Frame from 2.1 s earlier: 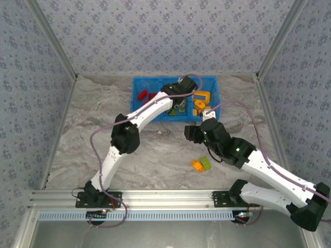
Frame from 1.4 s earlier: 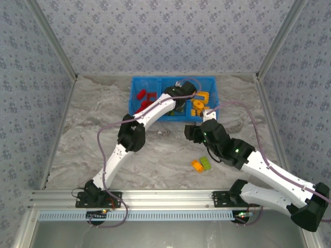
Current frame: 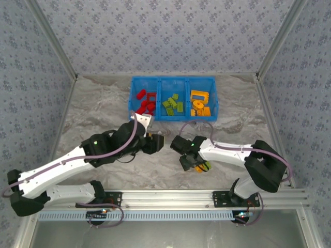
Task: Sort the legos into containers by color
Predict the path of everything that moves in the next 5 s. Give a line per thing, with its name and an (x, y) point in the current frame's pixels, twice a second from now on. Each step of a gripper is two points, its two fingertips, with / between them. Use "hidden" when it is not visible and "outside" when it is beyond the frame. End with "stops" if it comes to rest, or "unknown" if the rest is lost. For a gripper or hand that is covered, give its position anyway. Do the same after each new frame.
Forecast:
orange lego brick: (198, 166) (198, 166) hidden hidden hidden hidden hidden (193, 105) stops
robot's left gripper: (151, 136)/(162, 139) (154, 139)/(165, 142) (160, 148)/(170, 151) (161, 139)/(171, 141) (170, 130)/(182, 133) (175, 132)/(186, 135) (200, 139)/(212, 146) (200, 139)/(212, 146) (188, 142)/(199, 148) (182, 150)/(194, 152) (201, 161)/(213, 158)
robot's right gripper: (187, 165)/(198, 160) (190, 167)/(200, 163) (195, 169)/(201, 166) (200, 129)/(206, 129) (200, 102)/(205, 103) (193, 102)/(198, 103) (192, 104)/(197, 105) (192, 100)/(200, 102) (203, 103)/(213, 105) (213, 143)/(226, 144) (224, 137)/(238, 136)

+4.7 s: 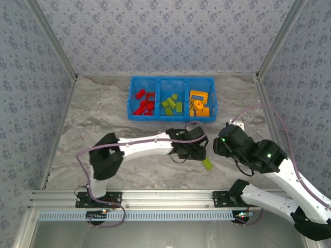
green lego brick: (207, 164) (207, 164) (207, 164) (208, 163) (208, 163) (207, 162) (201, 159) hidden (174, 96) hidden hidden
robot's left gripper: (189, 155)/(201, 156) (203, 164)/(214, 161) (205, 165)/(213, 162) (202, 165)/(211, 161) (201, 162)/(211, 158) (206, 163)/(209, 162) (188, 141)/(192, 139) (167, 95)/(170, 94) (163, 87)/(166, 86) (163, 90)/(166, 90) (161, 95)/(169, 95)
robot's right gripper: (218, 143)/(230, 144) (224, 136)/(239, 135) (225, 136)/(239, 135) (225, 137)/(239, 136) (224, 138)/(239, 137) (223, 139)/(238, 138) (208, 138)/(221, 135) (179, 123)/(191, 120) (183, 111)/(196, 110) (186, 110)/(198, 110) (186, 113)/(198, 113)

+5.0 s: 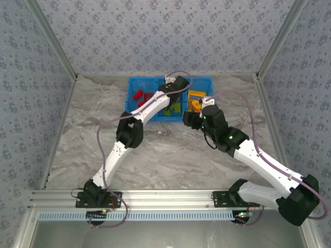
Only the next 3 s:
robot's left gripper: (161, 95)/(169, 95) (156, 85)/(166, 84) (113, 115)/(131, 108) (80, 138)/(100, 130) (82, 136)/(100, 131) (93, 122)/(111, 120) (94, 121)/(111, 119)
robot's right gripper: (186, 113)/(198, 113) (184, 114)/(196, 112) (194, 111)/(213, 110) (229, 116)/(249, 124) (228, 126)/(247, 130) (225, 118)/(243, 121) (225, 118)/(243, 121)

